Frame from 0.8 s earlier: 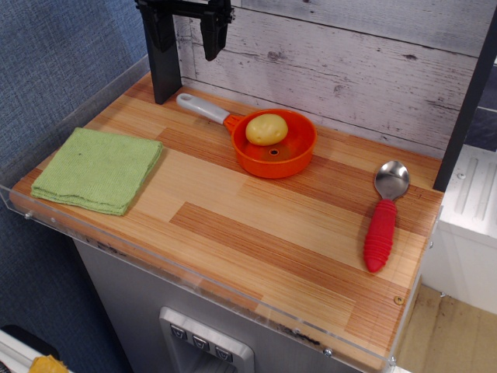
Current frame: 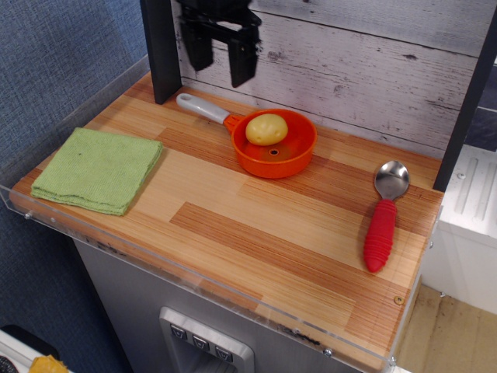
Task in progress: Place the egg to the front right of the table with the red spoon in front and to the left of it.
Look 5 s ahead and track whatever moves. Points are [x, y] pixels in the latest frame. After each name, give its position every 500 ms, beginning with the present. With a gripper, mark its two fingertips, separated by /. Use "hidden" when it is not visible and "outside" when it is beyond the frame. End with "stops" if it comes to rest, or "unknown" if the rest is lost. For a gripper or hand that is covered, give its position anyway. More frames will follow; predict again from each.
yellow potato-like egg: [266, 129] [266, 129] [266, 129] [266, 129] [266, 129] [270, 134] [269, 134] [267, 125] [266, 116] [260, 111] [255, 164]
black robot gripper: [200, 69]/[241, 85] [234, 87]/[266, 108] [259, 99]/[284, 125] [263, 109]/[288, 137] [262, 117]/[286, 143] [262, 125]/[281, 144] [262, 127]/[280, 145] [261, 121]/[282, 142] [261, 115]/[284, 139] [253, 112]/[279, 139] [247, 163]/[275, 195]

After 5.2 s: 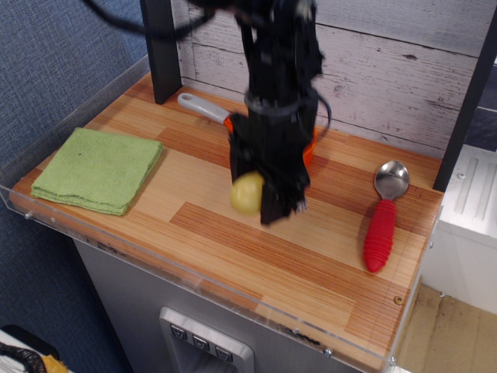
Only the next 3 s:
yellow potato-like egg: [253, 191] [267, 231] [269, 246] [274, 250] [277, 253] stops
black robot gripper: [245, 190]/[274, 222] [259, 229]/[288, 262] [262, 243]/[290, 277] [257, 239]/[290, 278] [251, 220]/[289, 260] [241, 177]/[286, 213] [235, 152]/[284, 185]

